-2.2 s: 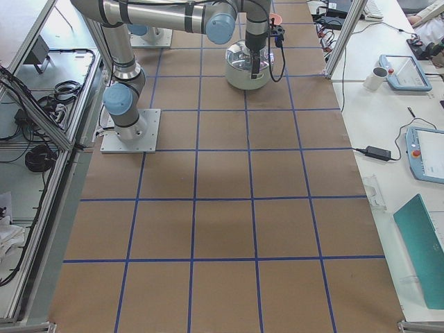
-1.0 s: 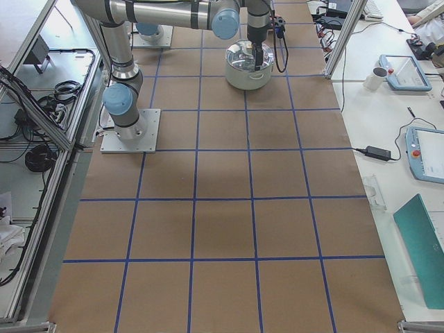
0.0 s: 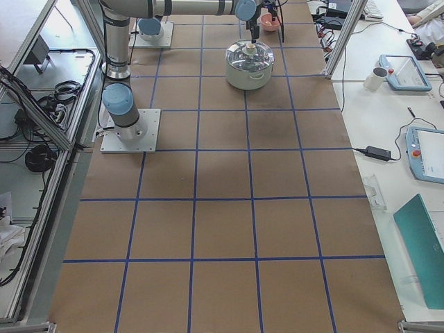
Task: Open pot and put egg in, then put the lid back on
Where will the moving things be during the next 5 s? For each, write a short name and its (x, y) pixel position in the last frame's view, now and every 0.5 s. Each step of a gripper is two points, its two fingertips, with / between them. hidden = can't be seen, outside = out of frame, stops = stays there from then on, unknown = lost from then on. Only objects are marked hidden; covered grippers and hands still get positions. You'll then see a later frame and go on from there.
glass pot lid: (250, 56) (250, 56) (250, 56) (250, 56) (250, 55) (249, 55) (249, 54) (251, 50) (255, 56) (259, 71) (257, 77)
robot's left gripper: (270, 13)/(274, 21) (270, 17)/(272, 25) (269, 19)/(271, 27) (269, 19)/(271, 27) (269, 21)/(270, 29) (269, 24)/(270, 28) (270, 17)/(271, 21) (269, 2)/(270, 6) (269, 0)/(270, 4) (269, 0)/(271, 4) (272, 5)/(273, 9)
robot's right gripper: (249, 31)/(254, 44) (247, 34)/(251, 46) (245, 38)/(250, 50) (244, 40)/(249, 52) (245, 40)/(249, 52) (245, 42)/(249, 53) (247, 46)/(248, 52) (249, 39)/(251, 45) (257, 45)/(257, 52) (257, 62)/(257, 70) (255, 65)/(256, 72)

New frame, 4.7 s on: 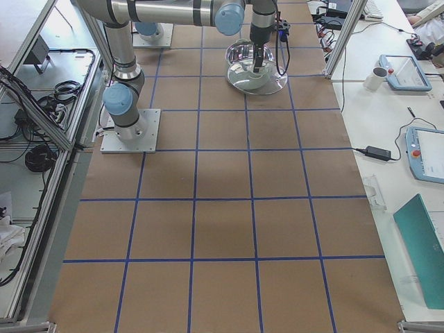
glass pot lid: (257, 76) (257, 77) (256, 77) (256, 78) (256, 78) (254, 68) (253, 58) (250, 53) stops
robot's left gripper: (270, 1)/(272, 5) (271, 12)/(272, 17) (259, 35)/(260, 40) (254, 43)/(254, 48) (253, 39)/(254, 48) (248, 18)/(248, 27) outside outside stops
robot's right gripper: (256, 64)/(256, 72) (255, 65)/(255, 72) (255, 66)/(255, 73) (254, 67)/(255, 74) (254, 67)/(255, 74) (253, 61)/(254, 68) (251, 48)/(253, 55) (244, 38)/(248, 45) (242, 41)/(245, 47) (242, 43)/(245, 49) (243, 44)/(247, 51)

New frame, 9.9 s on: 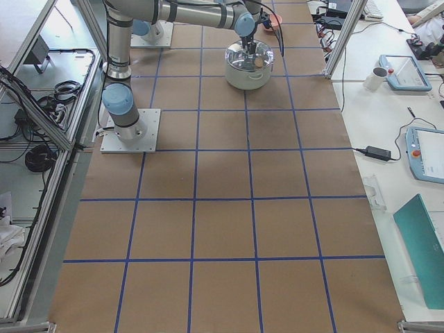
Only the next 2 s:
robot's right gripper: (244, 50)/(248, 56) (238, 40)/(244, 51) (246, 42)/(251, 55) (254, 53)/(256, 67) (253, 55)/(254, 69)

